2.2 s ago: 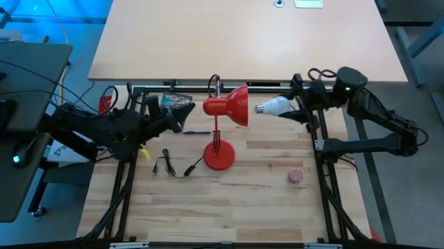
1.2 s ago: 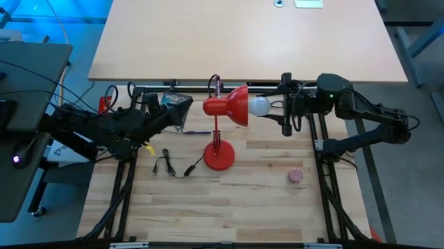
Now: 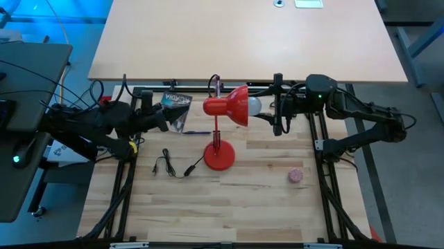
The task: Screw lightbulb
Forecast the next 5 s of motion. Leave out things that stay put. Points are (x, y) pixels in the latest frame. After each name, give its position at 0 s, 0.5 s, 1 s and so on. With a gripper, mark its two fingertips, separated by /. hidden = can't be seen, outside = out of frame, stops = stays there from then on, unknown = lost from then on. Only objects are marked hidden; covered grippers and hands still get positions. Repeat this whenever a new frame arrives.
robot's left gripper: (189, 106)/(189, 106) (188, 105)/(188, 105) (187, 103)/(187, 103) (188, 105)/(188, 105) (191, 107)/(191, 107) (191, 107)/(191, 107) (190, 106)/(190, 106) (190, 108)/(190, 108) (187, 104)/(187, 104) (202, 110)/(202, 110) (202, 111)/(202, 111)

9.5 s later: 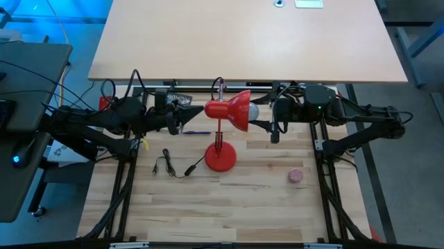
white lightbulb: (243, 111) (242, 111) (241, 111) (241, 111) (242, 112) (242, 112) (241, 108) (239, 101) (241, 102) (247, 104) (254, 105)
robot's left gripper: (204, 107)/(204, 107) (206, 110)/(206, 110) (200, 118)/(200, 118) (199, 109)/(199, 109) (204, 112)/(204, 112) stops
robot's right gripper: (245, 121)/(246, 106) (243, 121)/(243, 106) (243, 121)/(243, 106) (243, 122)/(243, 107) (243, 123)/(243, 108) (243, 122)/(243, 108) (243, 114)/(243, 108) (244, 102)/(242, 101) (243, 106)/(242, 101) (244, 111)/(243, 103) (254, 107)/(255, 97)

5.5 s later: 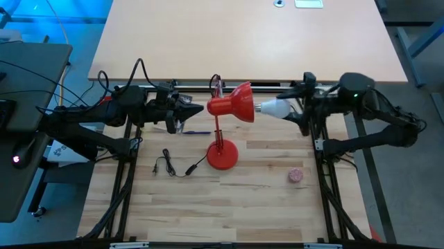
white lightbulb: (274, 108) (283, 94) (289, 77) (289, 75) (289, 74) (290, 73) (291, 72) (281, 85) (271, 97) (266, 115) (266, 123)
robot's left gripper: (204, 107)/(204, 107) (198, 136)/(198, 136) (241, 153)/(241, 153) (266, 144)/(266, 144) (260, 151)/(260, 151) (248, 158)/(248, 158) (237, 163)/(237, 163) (239, 175)/(239, 175) (195, 134)/(195, 134) (168, 119)/(168, 119) (169, 107)/(169, 107)
robot's right gripper: (276, 115)/(276, 99) (285, 102)/(285, 84) (289, 86)/(292, 68) (289, 84)/(292, 66) (291, 82)/(294, 64) (291, 81)/(294, 63) (291, 82)/(294, 64) (298, 96)/(299, 78) (294, 104)/(296, 86) (268, 124)/(270, 107) (265, 126)/(272, 109)

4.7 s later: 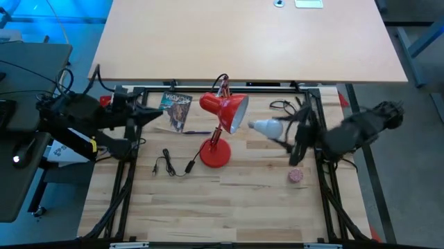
white lightbulb: (267, 127) (265, 120) (260, 123) (255, 121) (251, 118) (247, 116) (242, 116) (239, 114) stops
robot's left gripper: (164, 112)/(164, 112) (181, 107)/(181, 107) (191, 100)/(191, 100) (185, 90)/(185, 90) (185, 90)/(185, 90) (185, 91)/(185, 91) (185, 90)/(185, 90) (184, 88)/(184, 88) (184, 86)/(184, 86) (188, 87)/(188, 87) (194, 94)/(194, 94)
robot's right gripper: (268, 136)/(272, 119) (264, 130)/(269, 114) (261, 130)/(264, 116) (262, 125)/(265, 112) (250, 129)/(252, 121) (243, 123)/(245, 118) (241, 121)/(245, 117) (238, 120)/(241, 117) (238, 115)/(242, 114) (238, 115)/(240, 114) (236, 117)/(238, 116)

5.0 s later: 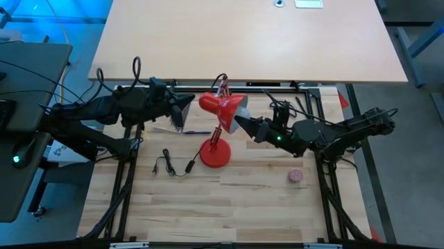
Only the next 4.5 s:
white lightbulb: (237, 113) (237, 113) (237, 113) (237, 113) (239, 112) (242, 110) (245, 109) (245, 112) (248, 114) (248, 117)
red desk lamp: (221, 124) (222, 124) (222, 124) (223, 125) (224, 124) (226, 123) (227, 122) (227, 124) (228, 127) (229, 130)
robot's left gripper: (194, 94)/(194, 94) (197, 95)/(197, 95) (199, 100)/(199, 100) (199, 101)/(199, 101) (202, 101)/(202, 101) (202, 106)/(202, 106) (200, 105)/(200, 105) (199, 99)/(199, 99) stops
robot's right gripper: (236, 117)/(238, 116) (236, 116)/(238, 116) (236, 117)/(238, 116) (236, 117)/(238, 116) (235, 118)/(238, 117) (238, 115)/(242, 113) (245, 111)/(250, 108) (243, 120)/(246, 113) (249, 122)/(251, 109) (248, 126)/(251, 110)

